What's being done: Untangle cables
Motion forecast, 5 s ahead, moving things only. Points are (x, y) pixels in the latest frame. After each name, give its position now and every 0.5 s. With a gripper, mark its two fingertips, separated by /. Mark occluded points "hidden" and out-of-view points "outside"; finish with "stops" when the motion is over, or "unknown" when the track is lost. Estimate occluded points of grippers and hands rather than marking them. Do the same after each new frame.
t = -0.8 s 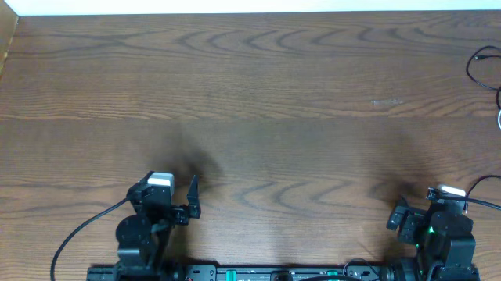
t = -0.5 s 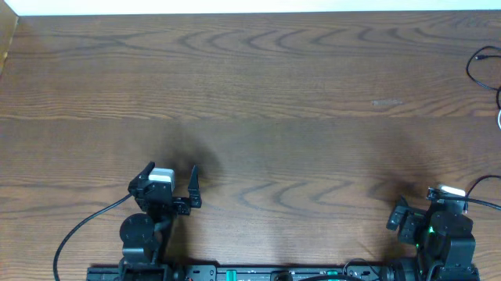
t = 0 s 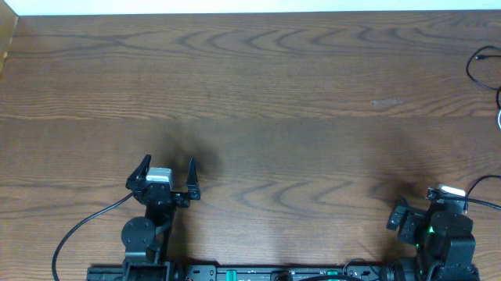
robot's right gripper: (399, 197)/(446, 209) (399, 197)/(446, 209) (399, 197)/(446, 209) (399, 197)/(446, 209) (392, 165)/(436, 173) (387, 153)/(430, 158) (379, 155)/(422, 157) stops

